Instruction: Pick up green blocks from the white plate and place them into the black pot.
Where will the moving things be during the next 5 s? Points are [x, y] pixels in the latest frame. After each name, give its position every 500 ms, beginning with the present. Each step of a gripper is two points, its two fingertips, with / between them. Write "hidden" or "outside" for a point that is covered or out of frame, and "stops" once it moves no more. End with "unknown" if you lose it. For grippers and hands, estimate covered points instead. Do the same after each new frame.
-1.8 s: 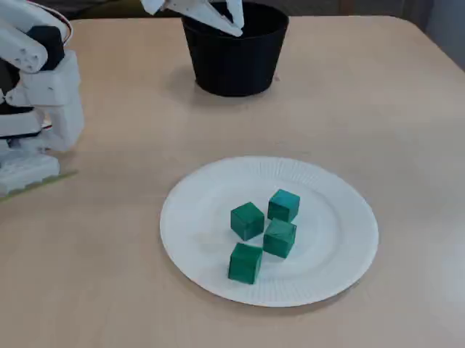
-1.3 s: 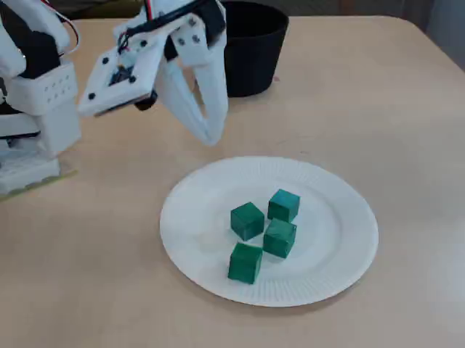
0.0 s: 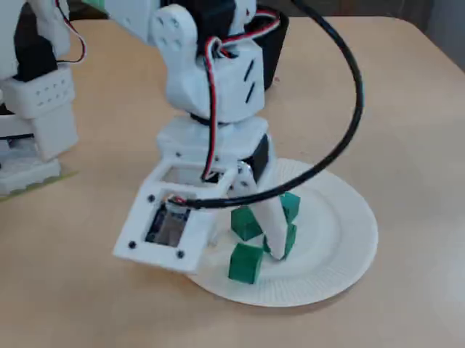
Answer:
green block: [246, 263] [255, 254] [260, 248] hidden hidden [259, 14] hidden hidden hidden hidden hidden
gripper: [218, 246]/[275, 257] [231, 268]/[257, 274] [300, 183]/[321, 179] outside outside [255, 15]/outside [268, 8]/[269, 8] [232, 127]/[232, 127] [235, 178]/[272, 178] [269, 193]/[320, 201] [272, 202]/[321, 213]

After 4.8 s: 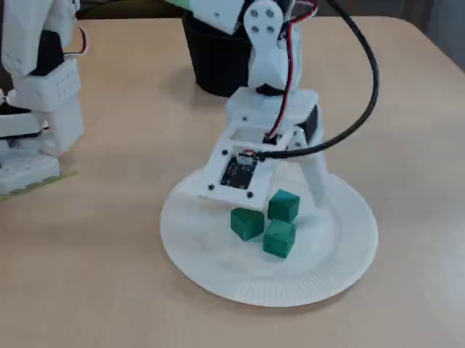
green block: [284, 207] [284, 207] [284, 208] [285, 209] [335, 131] [405, 15] hidden hidden hidden hidden hidden
gripper: [270, 198]/[319, 208] [283, 208]/[327, 218] [269, 214]/[315, 230] [266, 218]/[293, 228] [301, 213]/[319, 217] outside outside [255, 7]/outside [245, 94]/[245, 94] [229, 133]/[229, 133] [211, 199]/[213, 199]

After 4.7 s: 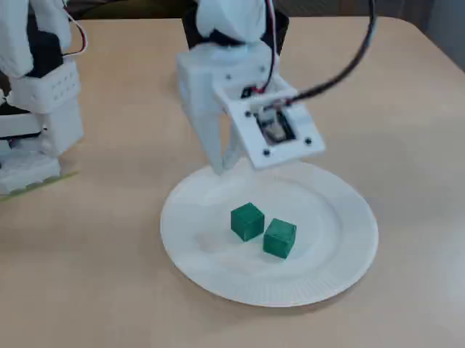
green block: [247, 221] [247, 221] [248, 221] [252, 221] [257, 218] [261, 213] [264, 209] [259, 208] hidden hidden hidden
gripper: [223, 170]/[223, 170] [207, 202]/[253, 195] [213, 212]/[280, 199] [230, 233]/[278, 221] [249, 235]/[267, 231] [248, 214]/[297, 204] [241, 203]/[302, 195] [244, 211]/[262, 212] [314, 128]/[333, 121] outside [254, 1]/outside

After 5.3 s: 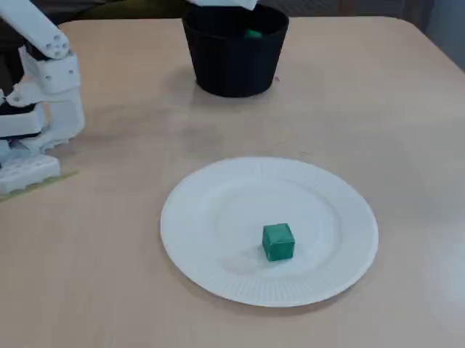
gripper: [246, 1]/outside [265, 42]/[265, 42] [236, 168]/[236, 168] [230, 212]/[274, 203] [240, 228]/[312, 215] [248, 252]/[288, 249] [270, 241]/[289, 239] outside outside outside outside

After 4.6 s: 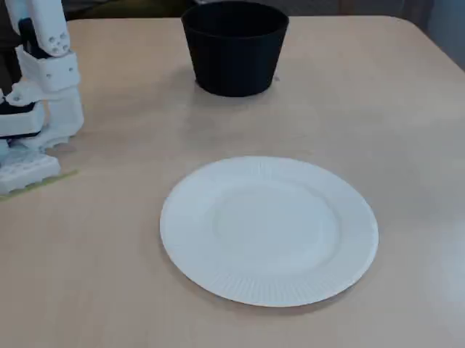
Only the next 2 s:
gripper: outside outside outside [211, 104]/[211, 104] [205, 120]/[205, 120]

